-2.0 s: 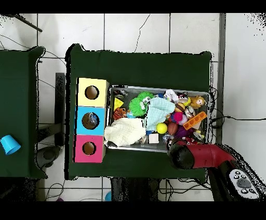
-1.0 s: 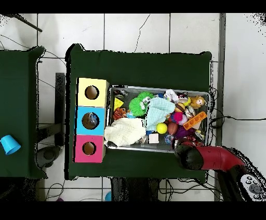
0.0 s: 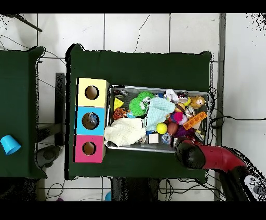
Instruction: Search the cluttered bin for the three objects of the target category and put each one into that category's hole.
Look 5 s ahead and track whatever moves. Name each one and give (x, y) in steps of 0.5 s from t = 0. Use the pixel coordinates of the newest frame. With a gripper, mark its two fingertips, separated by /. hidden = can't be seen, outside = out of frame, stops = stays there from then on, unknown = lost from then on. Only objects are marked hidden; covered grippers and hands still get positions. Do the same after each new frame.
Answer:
gripper: (175, 136)/(183, 137) (175, 135)/(182, 136) (173, 135)/(180, 136) (168, 136)/(175, 137) (166, 137)/(173, 138) (165, 137)/(172, 138) (163, 136)/(171, 138) (162, 137)/(169, 138) (162, 137)/(169, 137) (164, 136)/(171, 137) (166, 137)/(173, 137)

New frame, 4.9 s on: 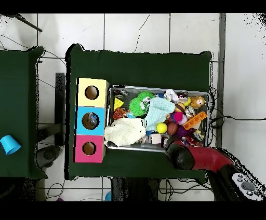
blue and white wrapped candy: (166, 140) (166, 139) (166, 139) (166, 139) (166, 139) (166, 139) (166, 139) (169, 138) (173, 139) stops
gripper: (166, 137)/(173, 137) (164, 138)/(172, 139) (164, 138)/(172, 139) (164, 138)/(172, 139) (164, 138)/(172, 139) (167, 139)/(170, 139) (168, 138)/(171, 139) (172, 138)/(176, 139) (176, 138)/(180, 139) (178, 137)/(182, 138) (177, 139)/(181, 140)

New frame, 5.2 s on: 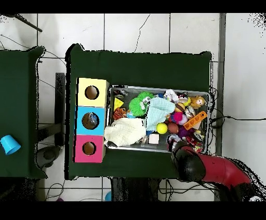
blue and white wrapped candy: (173, 139) (171, 139) (169, 139) (165, 137) (161, 136) (155, 134) (148, 131) (135, 126) (133, 125) stops
gripper: (177, 140)/(181, 141) (175, 141)/(179, 141) (173, 141)/(177, 142) (168, 139)/(172, 140) (165, 137)/(169, 138) (159, 135)/(162, 136) (152, 134)/(155, 134) (146, 133)/(146, 133) (139, 134)/(139, 134) stops

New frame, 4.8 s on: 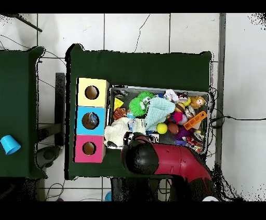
gripper: (140, 134)/(140, 134) (141, 134)/(141, 134) (141, 136)/(141, 136) (141, 136)/(142, 136) (139, 136)/(147, 137) (141, 134)/(149, 135) (144, 133)/(153, 135) (146, 129)/(155, 131) (142, 121)/(151, 123) (139, 119)/(148, 120) (139, 121)/(147, 122)

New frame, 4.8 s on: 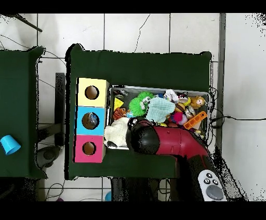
gripper: (139, 120)/(148, 121) (139, 122)/(148, 124) (139, 123)/(147, 125) (136, 124)/(145, 125) (136, 124)/(144, 125) (137, 124)/(145, 126) (137, 123)/(145, 124) (136, 121)/(144, 123) (136, 120)/(144, 121) (136, 117)/(144, 118) (134, 114)/(143, 116)

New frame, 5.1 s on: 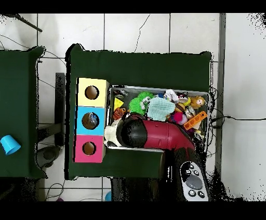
gripper: (134, 114)/(143, 116) (133, 113)/(141, 114) (134, 109)/(143, 111) (135, 107)/(144, 109) (136, 109)/(144, 111) (136, 112)/(144, 114) (134, 112)/(142, 114) (134, 111)/(142, 112) (134, 108)/(142, 110) (133, 111)/(141, 112) (132, 117)/(140, 119)

